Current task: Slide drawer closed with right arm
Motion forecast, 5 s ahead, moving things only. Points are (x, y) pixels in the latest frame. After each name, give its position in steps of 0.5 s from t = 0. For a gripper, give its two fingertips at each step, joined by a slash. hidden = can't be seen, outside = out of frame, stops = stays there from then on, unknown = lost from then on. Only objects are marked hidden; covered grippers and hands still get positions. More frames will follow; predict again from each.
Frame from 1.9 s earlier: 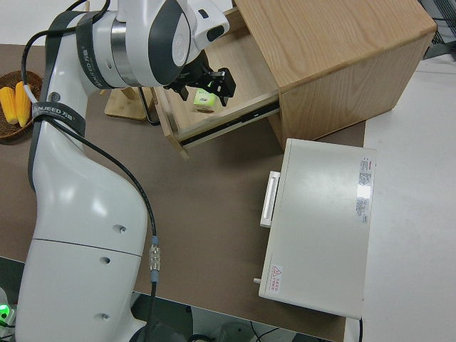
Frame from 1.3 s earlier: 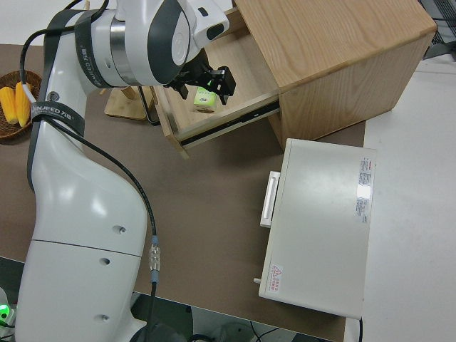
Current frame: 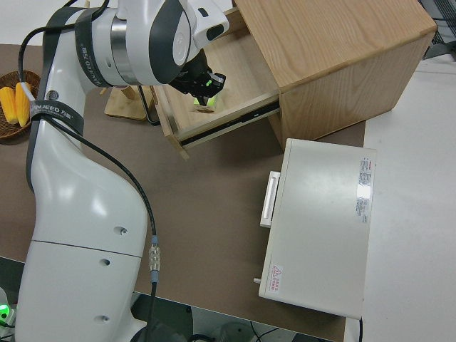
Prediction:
wooden drawer with black handle: (209, 84) (209, 84) (209, 84) (209, 84) (209, 84) (209, 84) (209, 84) (210, 84) (211, 84) (215, 82) (233, 75)
small green carton: (207, 95) (207, 95) (207, 95) (207, 95) (207, 95) (207, 95) (207, 95) (207, 95) (208, 95) (212, 93) (230, 85)
black robot gripper: (202, 104)/(205, 105) (188, 104)/(191, 105) (173, 105)/(177, 105) (158, 104)/(162, 105) (127, 100)/(131, 98) (113, 101)/(116, 99) (116, 110)/(120, 107) (123, 113)/(127, 110) (134, 111)/(138, 109) (147, 110)/(150, 107) (168, 105)/(172, 103)

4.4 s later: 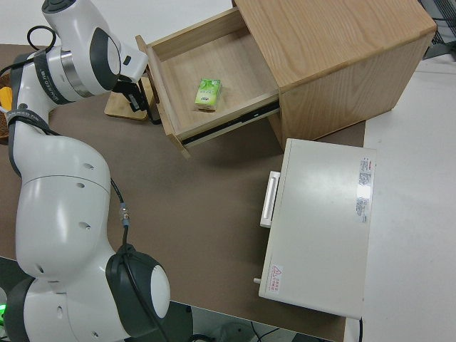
wooden drawer with black handle: (212, 83) (230, 76) (248, 69) (265, 62) (280, 56) (294, 51) (302, 47) (307, 45) stops
small green carton: (208, 94) (227, 87) (245, 79) (263, 72) hidden hidden hidden hidden hidden hidden hidden
black robot gripper: (142, 110)/(146, 108) (164, 106)/(167, 103) (185, 102)/(189, 99) (206, 98)/(210, 95) (222, 98)/(226, 94) (237, 97)/(242, 93) (249, 96)/(254, 92) (252, 95)/(257, 92) (237, 95)/(242, 91) (223, 95)/(227, 91) (213, 101)/(217, 98)

